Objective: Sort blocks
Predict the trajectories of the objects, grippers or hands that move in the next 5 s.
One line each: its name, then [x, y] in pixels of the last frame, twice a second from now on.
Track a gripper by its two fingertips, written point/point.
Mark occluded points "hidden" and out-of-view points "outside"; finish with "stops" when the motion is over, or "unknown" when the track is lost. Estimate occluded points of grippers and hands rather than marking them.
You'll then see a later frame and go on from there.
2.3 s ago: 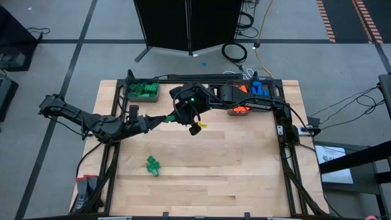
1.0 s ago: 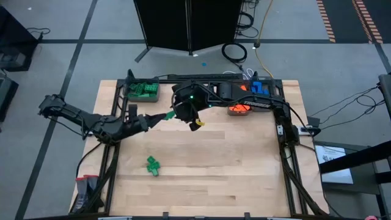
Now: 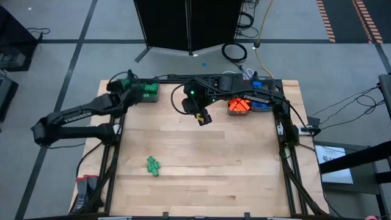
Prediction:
long green block: [153, 166] [153, 166] [153, 166] [153, 166] [153, 166] [153, 166] [153, 166] [153, 166] [153, 166] [151, 164] [148, 160]
robot's left gripper: [122, 85]/[127, 84] [132, 86]/[136, 85] [133, 88]/[142, 87] [154, 96]/[161, 100] [138, 100]/[140, 103] [135, 103]/[137, 106] stops
robot's right gripper: [190, 113]/[187, 104] [192, 114]/[189, 105] [194, 118]/[191, 109] [200, 134]/[195, 127] [165, 153]/[161, 145] [153, 169]/[151, 161] [158, 166]/[156, 154] [159, 169]/[156, 157] [158, 169]/[156, 159] [157, 166]/[156, 162] [154, 162]/[154, 158]

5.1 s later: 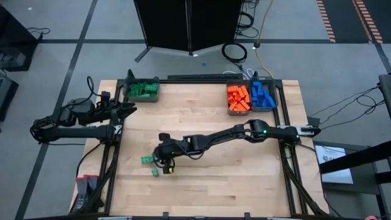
long green block: [148, 159] [147, 126] [150, 95] [152, 90] [152, 89] [150, 87] [147, 86] [143, 83] hidden hidden hidden
robot's left gripper: [135, 104]/[137, 108] [133, 97]/[134, 99] [136, 88]/[138, 88] [145, 88]/[148, 89] [144, 86]/[148, 87] [149, 86]/[152, 87] [152, 87]/[153, 87] [141, 82]/[143, 83] [134, 85]/[136, 85] [139, 84]/[143, 84] [144, 87]/[152, 88]
robot's right gripper: [153, 160]/[152, 155] [155, 122]/[156, 116] [154, 99]/[157, 94] [156, 94]/[159, 89] [156, 92]/[159, 87] [155, 92]/[158, 86] [155, 91]/[157, 86] [161, 94]/[164, 85] [165, 97]/[167, 88] [170, 105]/[171, 95] [166, 129]/[165, 119]

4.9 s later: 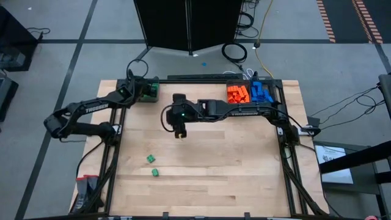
small green block: [155, 172] [155, 172] [155, 172] [155, 172] [155, 172] [155, 172] [153, 171] [151, 140] [153, 112] [152, 106] [151, 106]
robot's left gripper: [142, 85]/[149, 85] [153, 93]/[159, 96] [143, 97]/[147, 101] [143, 100]/[147, 104] [143, 100]/[147, 103] [143, 99]/[147, 103] [143, 99]/[147, 103] [145, 99]/[147, 101] [146, 100]/[144, 100] [153, 103]/[151, 103] [156, 105]/[154, 107]
robot's right gripper: [167, 121]/[167, 111] [156, 160]/[152, 150] [149, 177]/[146, 164] [154, 179]/[152, 167] [153, 177]/[152, 165] [155, 178]/[153, 167] [152, 174]/[152, 170] [147, 147]/[147, 142] [154, 111]/[154, 106] [151, 109]/[151, 104] [152, 107]/[152, 102]

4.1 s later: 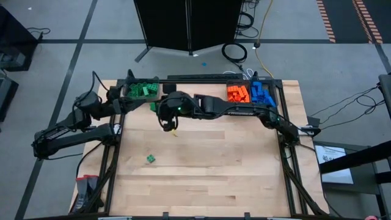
small green block: [153, 106] [152, 106] [151, 106] [150, 104] [150, 102] [148, 95] hidden hidden [141, 93] stops
robot's left gripper: [146, 101]/[144, 101] [154, 102]/[152, 103] [156, 106]/[154, 108] [156, 105]/[154, 107] [155, 104]/[154, 105] [151, 94]/[153, 95] [135, 87]/[140, 87] [136, 87]/[145, 87] [150, 93]/[156, 96] [132, 94]/[133, 97] [133, 98]/[134, 101]
robot's right gripper: [154, 108]/[154, 103] [151, 109]/[151, 104] [152, 107]/[152, 102] [150, 104]/[150, 99] [150, 105]/[150, 100] [167, 102]/[167, 88] [173, 101]/[173, 89] [179, 110]/[178, 98] [167, 140]/[162, 128] [148, 162]/[145, 152] [148, 162]/[147, 152]

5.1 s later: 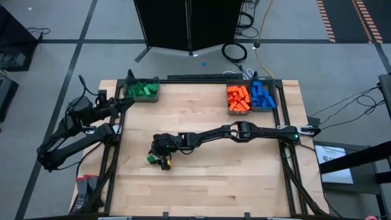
small green block: [151, 159] [147, 140] [142, 121] [142, 113] [143, 110] [144, 106] [144, 101] [144, 100] [143, 100] [142, 96] hidden
robot's left gripper: [133, 98]/[134, 101] [133, 99]/[135, 101] [134, 102]/[136, 103] [135, 102]/[133, 103] [141, 104]/[141, 104] [145, 106]/[145, 107] [145, 105]/[145, 106] [148, 102]/[147, 103] [150, 102]/[150, 103] [149, 100]/[149, 100] [137, 92]/[139, 92]
robot's right gripper: [150, 163]/[148, 154] [150, 159]/[149, 154] [141, 140]/[141, 135] [144, 113]/[144, 108] [144, 114]/[145, 108] [145, 110]/[146, 104] [145, 101]/[145, 96] [144, 103]/[144, 97] [144, 104]/[145, 98] [145, 106]/[146, 96] [164, 108]/[163, 94]

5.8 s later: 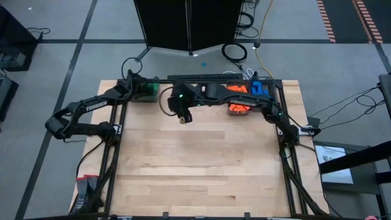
robot's left gripper: [139, 88]/[148, 88] [155, 82]/[155, 87] [108, 93]/[101, 106] [124, 105]/[119, 116] [142, 111]/[138, 119] [149, 106]/[152, 114] [153, 116]/[153, 125] [154, 122]/[152, 131] stops
robot's right gripper: [173, 110]/[171, 96] [236, 102]/[234, 85] [283, 112]/[278, 95] [262, 124]/[257, 112] [258, 129]/[251, 118] [255, 134]/[248, 123] [246, 139]/[243, 126] stops

